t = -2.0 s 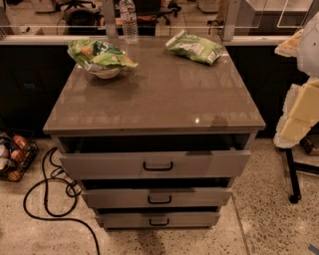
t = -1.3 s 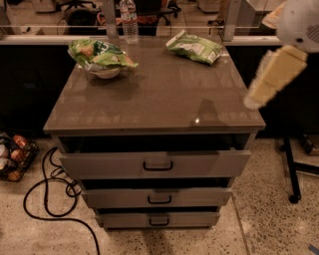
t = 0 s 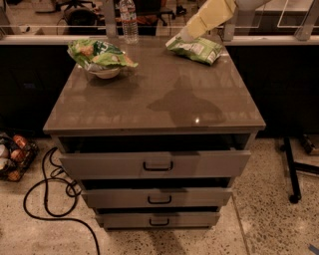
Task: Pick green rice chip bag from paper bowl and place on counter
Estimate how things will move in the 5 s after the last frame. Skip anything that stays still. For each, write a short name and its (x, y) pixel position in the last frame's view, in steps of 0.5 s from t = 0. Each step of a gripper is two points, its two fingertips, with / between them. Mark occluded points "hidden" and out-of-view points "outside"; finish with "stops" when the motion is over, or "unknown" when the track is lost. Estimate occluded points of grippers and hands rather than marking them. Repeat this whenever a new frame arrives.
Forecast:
yellow-fingered robot gripper: (184, 37)/(204, 0) (159, 35)/(182, 0) (142, 36)/(167, 2) (127, 39)/(154, 5) (113, 41)/(142, 7) (107, 45)/(138, 13) (97, 50)/(129, 23) (86, 54)/(121, 29) (76, 57)/(113, 36) (84, 61)/(111, 43) (93, 65)/(109, 50)

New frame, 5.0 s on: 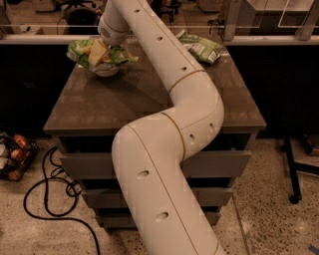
green rice chip bag: (99, 55) (99, 54) (98, 53) (98, 51) (96, 43) (94, 23) (97, 6) (109, 5) (112, 4) (110, 2) (106, 0)
yellow-fingered robot gripper: (93, 65)/(109, 50) (94, 65)/(106, 54) (95, 64)/(103, 57) (95, 62)/(102, 56) (95, 55)/(101, 49) (95, 33)/(101, 29) (100, 14)/(105, 10) (109, 13)/(115, 9) (112, 12)/(117, 8) (110, 10)/(116, 6) (108, 7)/(114, 3)

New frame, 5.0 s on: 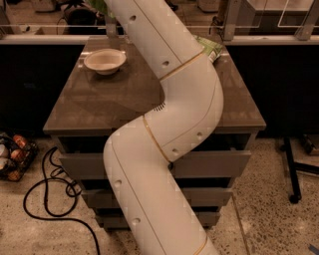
green rice chip bag: (106, 0) (110, 1) (120, 2) (119, 2) (119, 1) (118, 1) (116, 2) (114, 8) (112, 13) (110, 10) (109, 8)
yellow-fingered robot gripper: (108, 7)/(114, 3) (110, 7)/(115, 3) (113, 8)/(119, 4) (111, 7)/(117, 3) (109, 5)/(115, 2) (108, 5)/(114, 2) (108, 7)/(114, 4) (107, 13)/(113, 9) (106, 17)/(112, 14) (104, 14)/(110, 11) (102, 11)/(108, 8)

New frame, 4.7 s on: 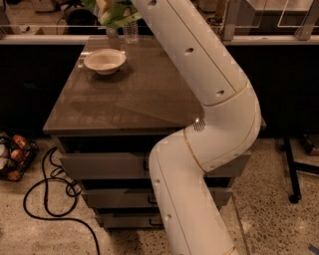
green rice chip bag: (109, 8) (108, 8) (104, 7) (99, 6) (100, 7) (108, 7) (111, 11) (109, 16) (102, 19) (107, 42) (113, 65)
yellow-fingered robot gripper: (103, 11)/(109, 8) (102, 11)/(108, 8) (97, 9)/(103, 6) (92, 7)/(98, 4) (94, 8)/(100, 5) (102, 10)/(108, 7) (106, 14)/(112, 11) (105, 20)/(111, 17) (98, 23)/(104, 20) (101, 46)/(107, 43) (104, 68)/(110, 65)

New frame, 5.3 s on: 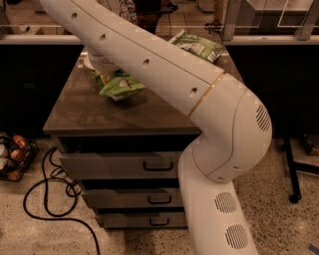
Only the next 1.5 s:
green rice chip bag: (117, 80) (117, 83) (118, 87) (119, 89)
yellow-fingered robot gripper: (106, 83)/(112, 80) (107, 87)/(113, 84) (108, 91)/(114, 88) (108, 94)/(115, 91)

